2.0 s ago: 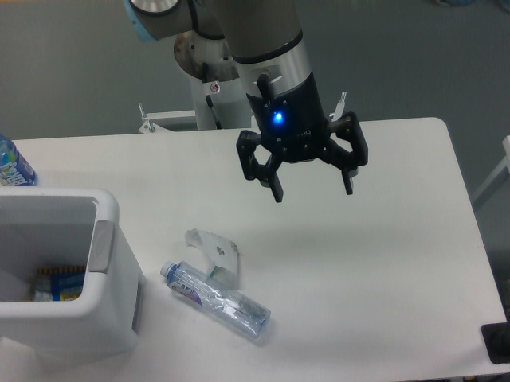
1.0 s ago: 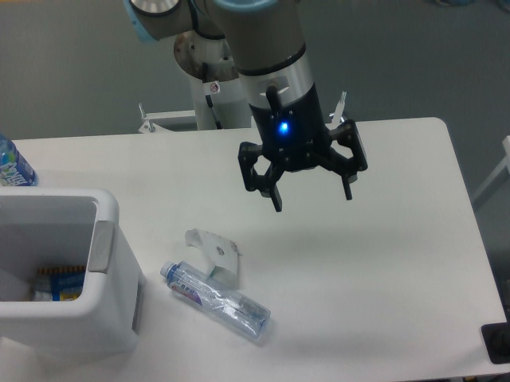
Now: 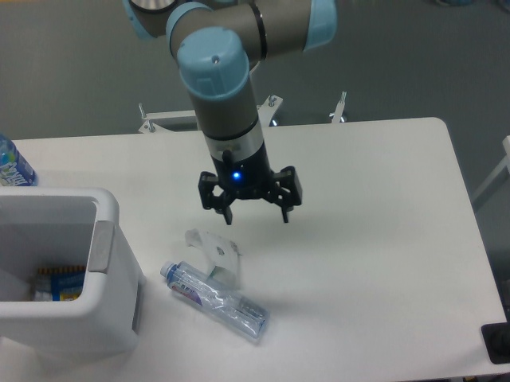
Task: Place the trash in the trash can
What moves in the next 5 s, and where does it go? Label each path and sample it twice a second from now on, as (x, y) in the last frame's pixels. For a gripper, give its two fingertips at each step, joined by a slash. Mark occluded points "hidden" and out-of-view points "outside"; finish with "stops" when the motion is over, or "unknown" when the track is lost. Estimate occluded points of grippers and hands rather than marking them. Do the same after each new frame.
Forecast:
white plastic wrapper: (217, 255) (217, 255) (217, 255) (217, 255) (219, 255) (223, 257) (222, 254) (219, 249) (198, 241) (161, 236) (69, 227)
gripper: (285, 217)/(234, 219) (261, 220)/(214, 221) (245, 233)/(201, 233) (240, 242)/(197, 243) (243, 247)/(200, 248) (242, 251)/(214, 252) (235, 250)/(228, 251) (234, 245)/(233, 245) (243, 235)/(242, 235) (227, 241)/(225, 241) (94, 221)/(91, 220)

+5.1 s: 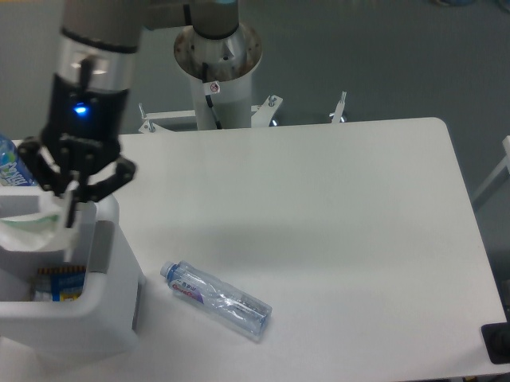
white plastic wrapper: (39, 224) (28, 234) (57, 255) (72, 271) stops
gripper: (68, 221)/(64, 220) (51, 231)/(5, 219) (67, 235)/outside (120, 239)/(49, 230) (259, 245)/(200, 256) (295, 244)/(249, 264) (290, 269)/(252, 293) (280, 288)/(244, 315) (274, 306)/(239, 335) stops

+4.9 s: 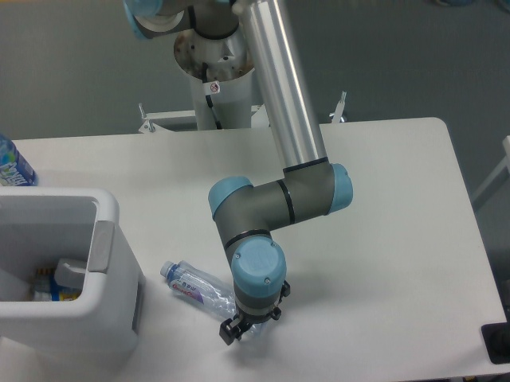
clear plastic bottle: (218, 299) (218, 298) (218, 294) (221, 288) (224, 283) (226, 278) (239, 276) (261, 277) (261, 247) (201, 221) (119, 220)
gripper: (273, 307)/(239, 335) (270, 309)/(242, 333) (270, 309)/(243, 332) (267, 312)/(246, 330) (265, 312)/(246, 327) (266, 310)/(249, 324) (270, 307)/(252, 321) (309, 315)/(289, 331) (320, 268)/(293, 285) (251, 242)/(217, 255) (140, 245)/(99, 254)

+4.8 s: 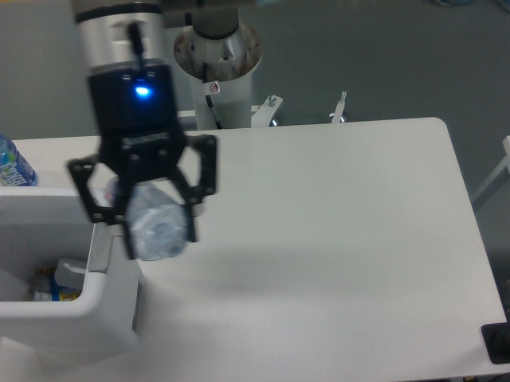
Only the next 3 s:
clear plastic bottle: (149, 215) (61, 231) (49, 251) (49, 272) (61, 276) (68, 280) (69, 281)
gripper: (184, 243)/(146, 254) (85, 259)/(42, 267) (67, 283)/(24, 290) (70, 306)/(28, 314) (86, 309)/(16, 321) (135, 285)/(60, 300) (268, 256)/(202, 279)

